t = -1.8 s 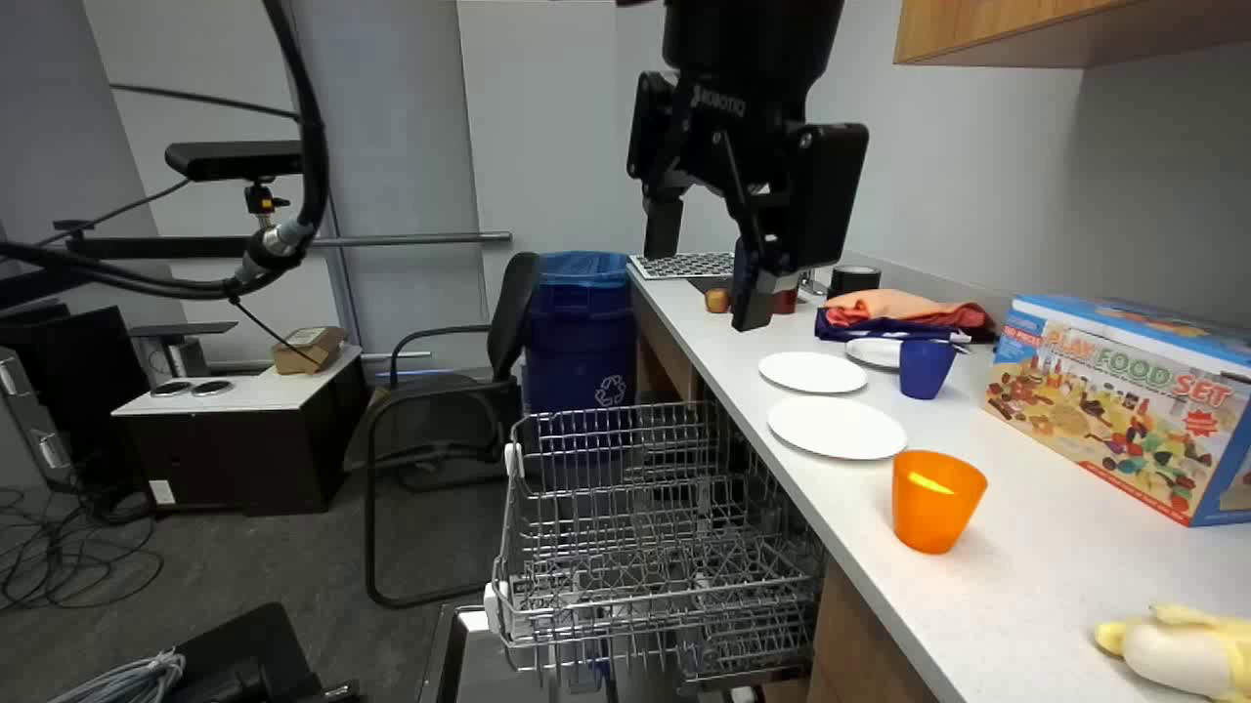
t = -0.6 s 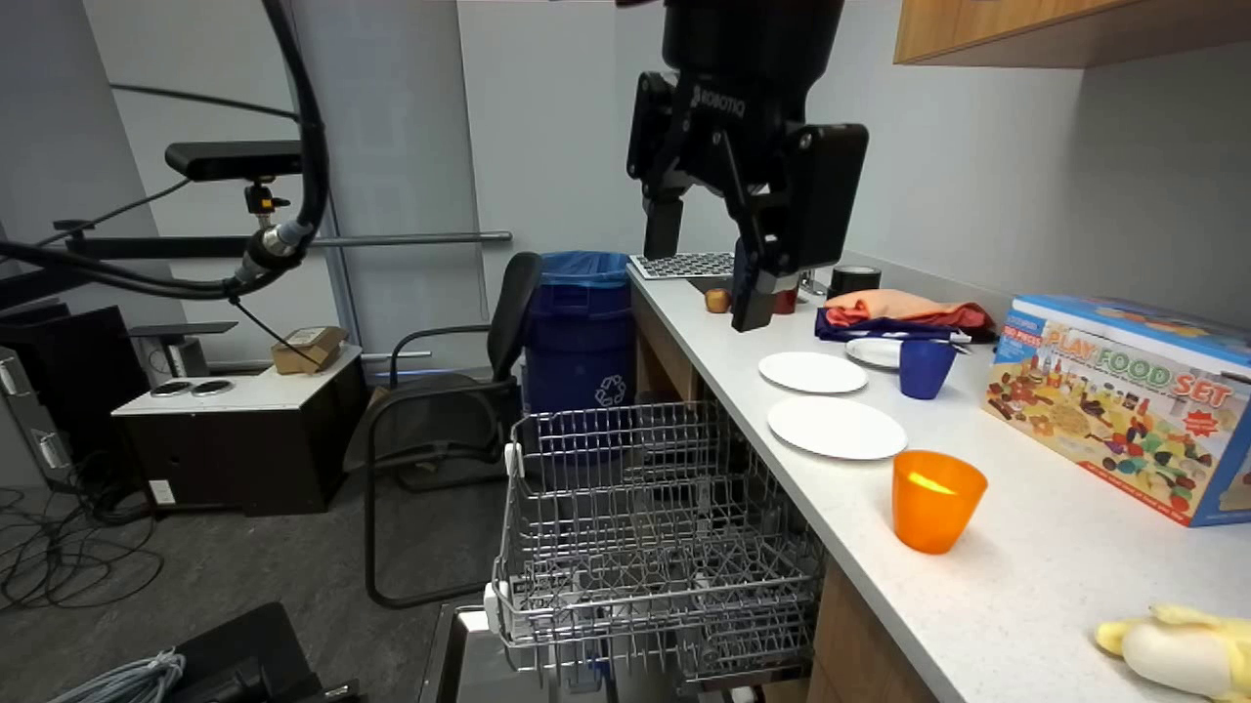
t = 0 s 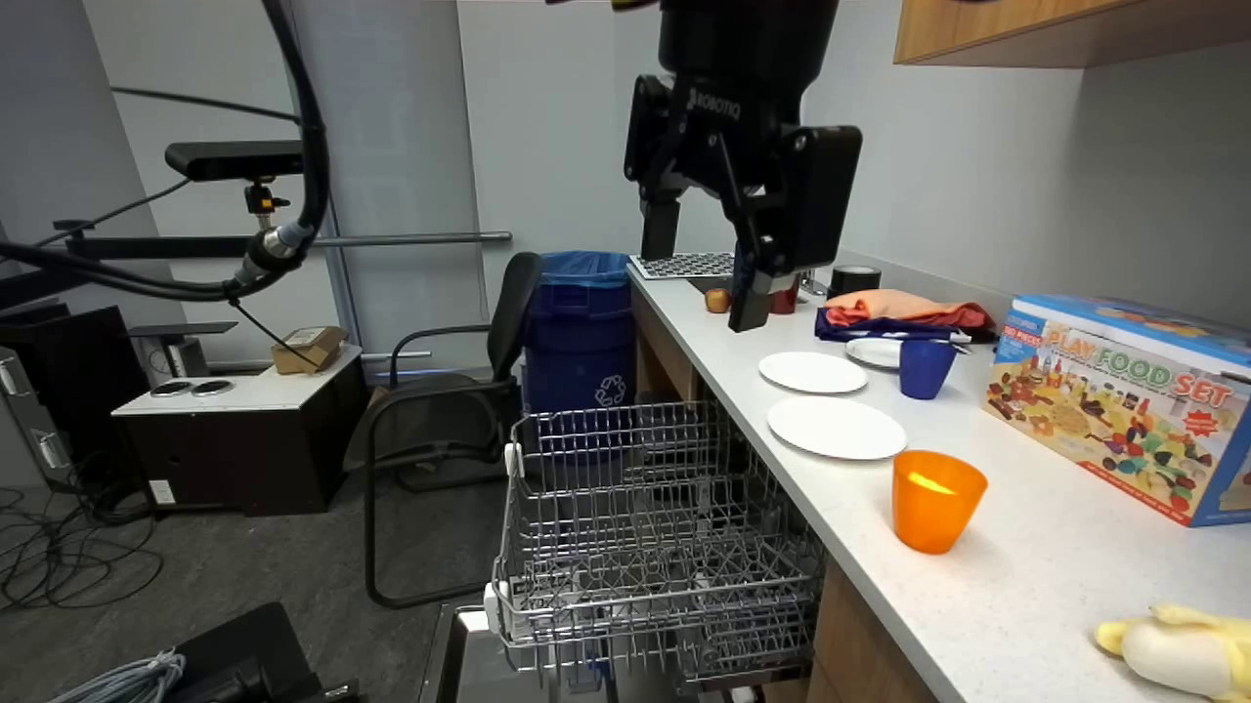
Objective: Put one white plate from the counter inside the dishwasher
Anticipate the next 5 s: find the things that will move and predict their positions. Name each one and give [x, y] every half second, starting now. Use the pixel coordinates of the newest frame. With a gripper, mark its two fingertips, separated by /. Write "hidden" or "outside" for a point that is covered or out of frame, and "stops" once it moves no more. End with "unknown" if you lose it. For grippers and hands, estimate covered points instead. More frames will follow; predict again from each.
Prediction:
gripper: [744, 326]/[661, 264] [755, 321]/[670, 261] [762, 330]/[669, 272] [822, 309]/[722, 262] [825, 308]/[724, 261] [823, 310]/[723, 264] [844, 303]/[741, 260] [853, 306]/[750, 264] [853, 306]/[750, 264] [841, 311]/[743, 270] [827, 315]/[747, 279]

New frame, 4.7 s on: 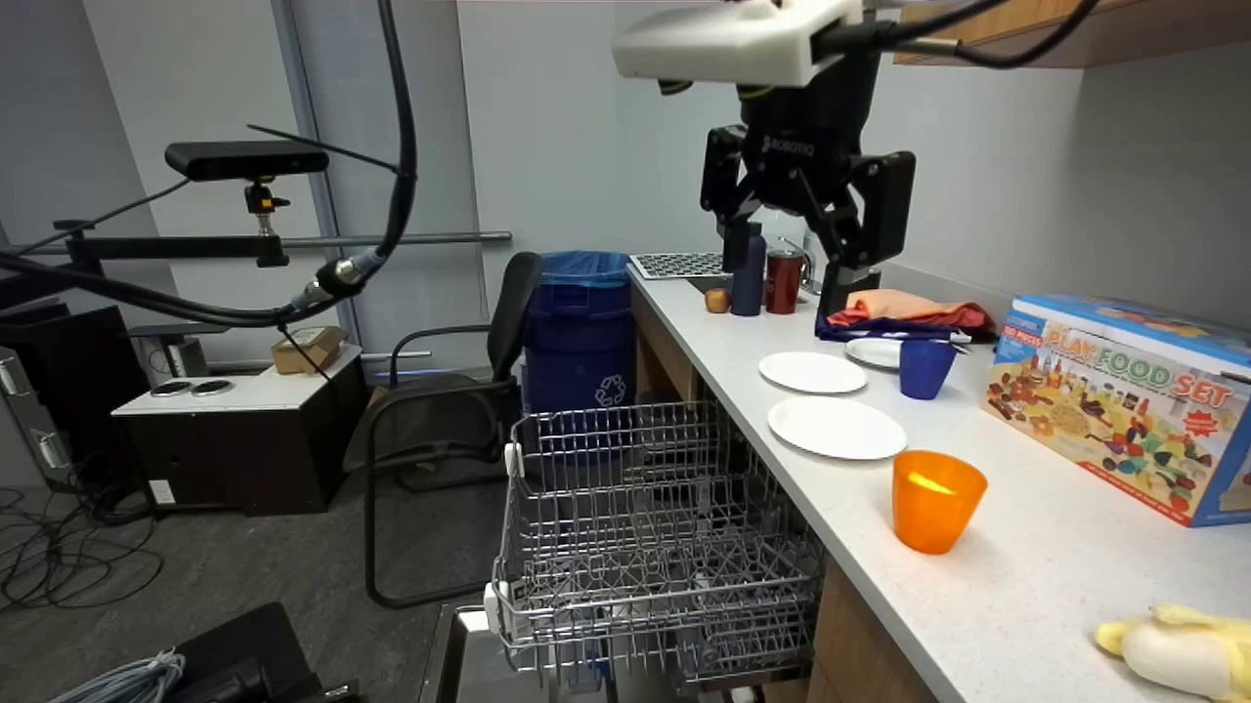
gripper: [830, 312]/[740, 274] [830, 325]/[758, 289] [835, 328]/[766, 294] [840, 332]/[772, 297] [859, 353]/[798, 319] [865, 398]/[813, 360] [859, 426]/[817, 387] [857, 455]/[829, 411] [851, 470]/[827, 426] [851, 458]/[840, 438] [857, 438]/[855, 435]

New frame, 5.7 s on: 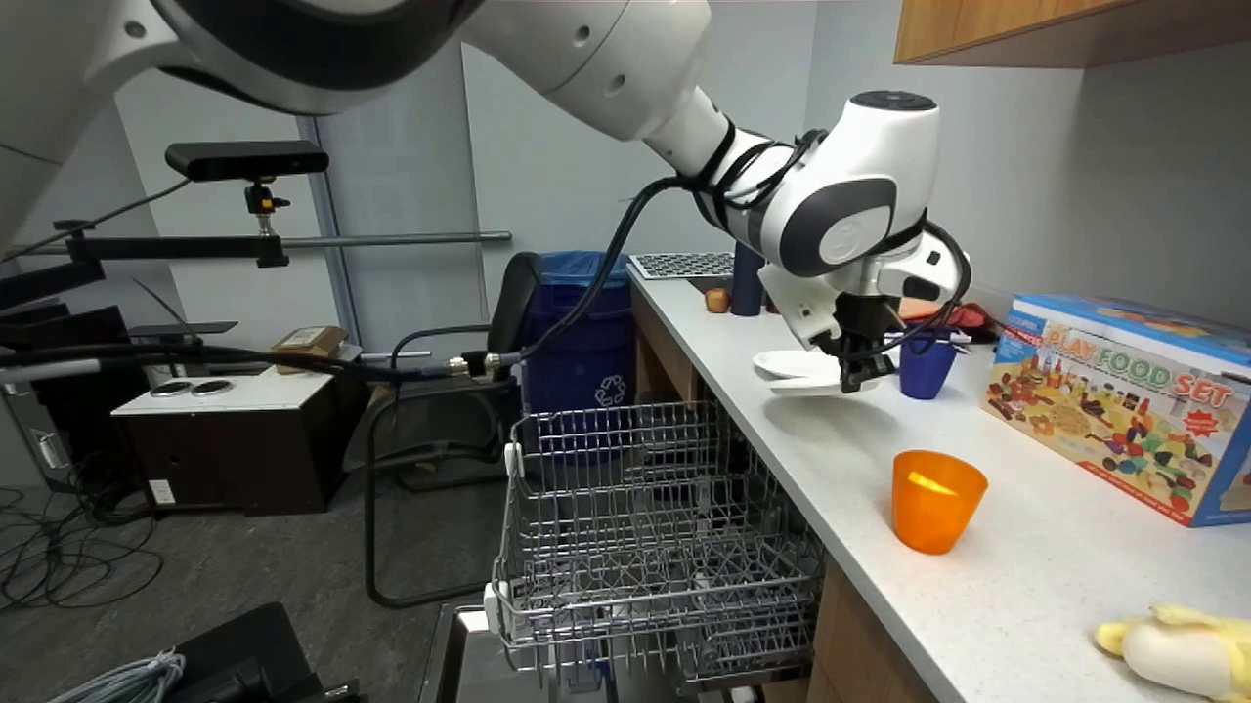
large white plate: [825, 385] [818, 377] [804, 373] [760, 391] [732, 400] [719, 396] [714, 387] [710, 383] [719, 450] [728, 517] [733, 557]
gripper: [849, 391]/[848, 390] [861, 349]/[859, 347] [861, 355]/[858, 354] [805, 363]/[803, 363] [782, 383]/[779, 383] [747, 370]/[745, 370] [749, 361]/[746, 361] [761, 344]/[758, 344] [761, 346]/[752, 345] [781, 345]/[730, 339] [791, 341]/[719, 333]

